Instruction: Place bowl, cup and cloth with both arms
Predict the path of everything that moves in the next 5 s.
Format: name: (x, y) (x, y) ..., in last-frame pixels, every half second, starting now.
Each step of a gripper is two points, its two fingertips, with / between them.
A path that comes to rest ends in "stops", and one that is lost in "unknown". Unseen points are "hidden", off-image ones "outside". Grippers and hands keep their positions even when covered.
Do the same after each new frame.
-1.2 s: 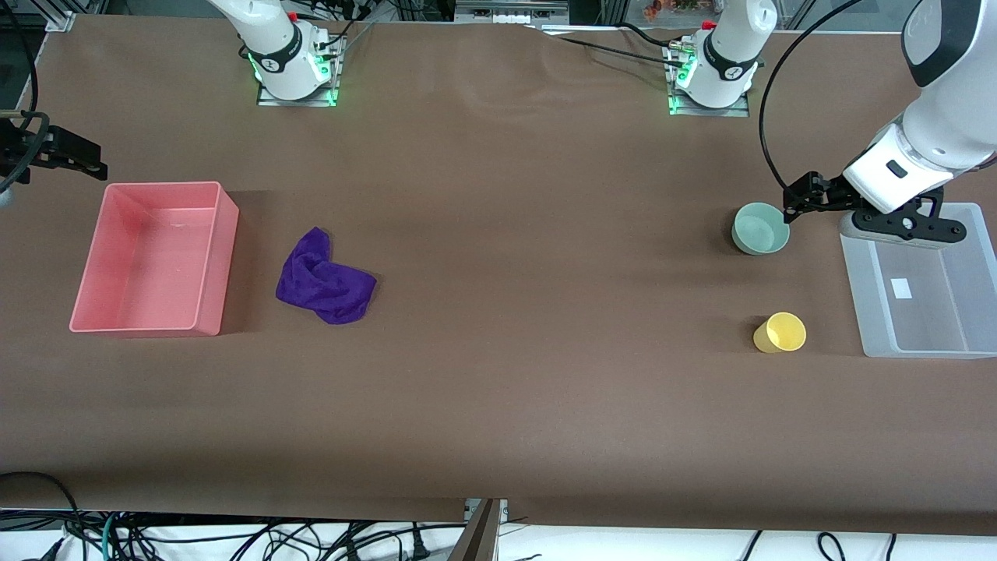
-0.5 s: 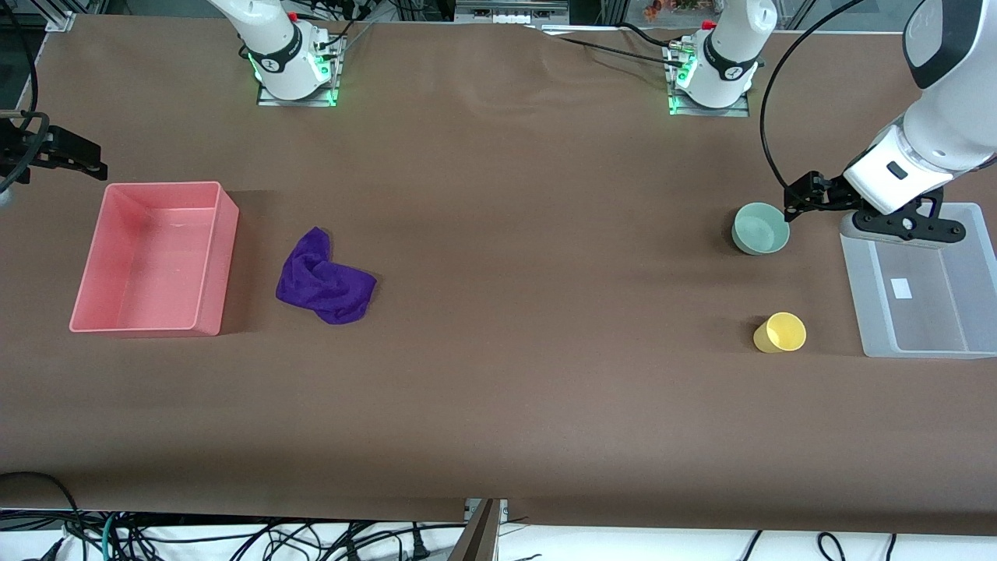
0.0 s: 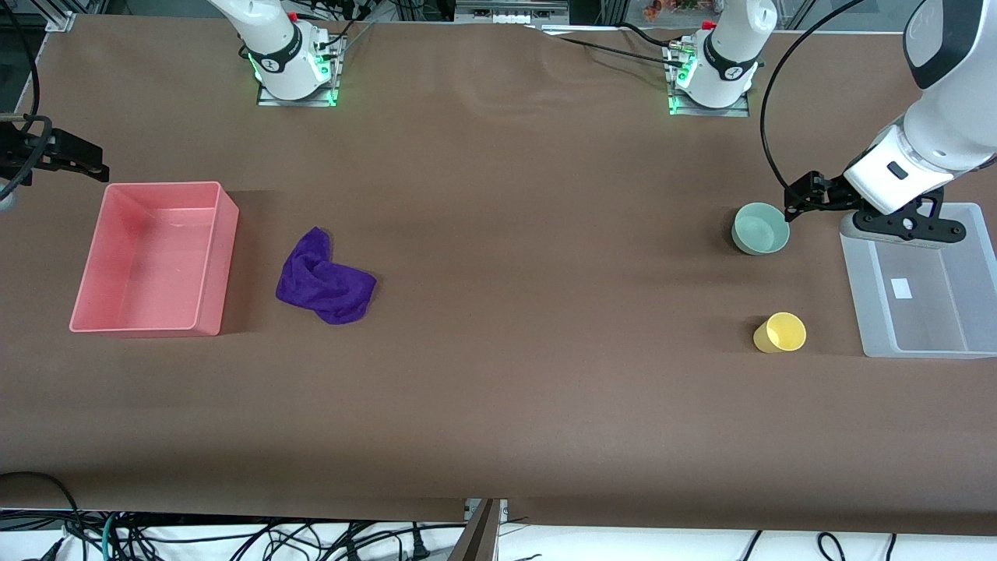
purple cloth: (324, 282) (324, 282) (324, 282) (324, 282) (325, 282) (329, 280) (332, 279) (286, 273) (188, 257) (143, 244) (175, 250)
green bowl: (760, 229) (760, 229) (760, 229) (760, 229) (760, 229) (760, 232) (778, 234) (854, 231) (917, 245) (906, 271) (905, 276)
robot's left gripper: (789, 216)/(847, 224) (788, 209)/(845, 217) (804, 202)/(861, 214) (817, 236)/(862, 257) (774, 236)/(809, 259) (768, 243)/(781, 252) (790, 254)/(791, 255) (875, 253)/(876, 254) (949, 261)/(950, 262) (919, 288)/(925, 292) (954, 272)/(991, 295)
robot's right gripper: (33, 179)/(104, 175) (39, 181)/(108, 177) (121, 229)/(178, 223) (220, 282)/(267, 271) (289, 290)/(328, 274) (307, 290)/(341, 273) (323, 284)/(331, 280) (294, 281)/(299, 279) (158, 245)/(164, 243) (121, 236)/(127, 234) (121, 243)/(146, 235)

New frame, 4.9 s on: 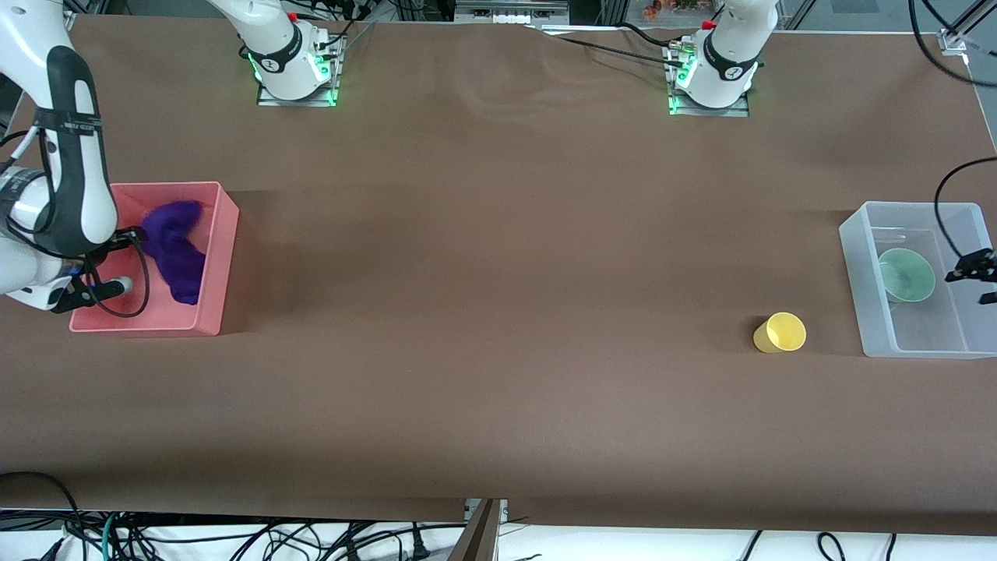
yellow cup: (780, 332) (780, 332) (780, 332) (783, 329) (838, 299) (925, 266) (934, 272) (918, 277) stops
robot's left gripper: (947, 279)/(977, 297) (877, 286)/(923, 308) (799, 323)/(837, 336) (789, 328)/(800, 331) (833, 308)/(834, 308) (960, 265)/(962, 266) (952, 284)/(954, 285) (939, 276)/(945, 279) (928, 276)/(967, 295) (854, 261)/(906, 280) (798, 243)/(853, 263)
robot's right gripper: (126, 241)/(144, 236) (108, 226)/(158, 219) (116, 213)/(175, 210) (25, 198)/(98, 199) (21, 171)/(94, 173) (27, 147)/(98, 147) (33, 145)/(102, 143) (36, 146)/(104, 144) stops

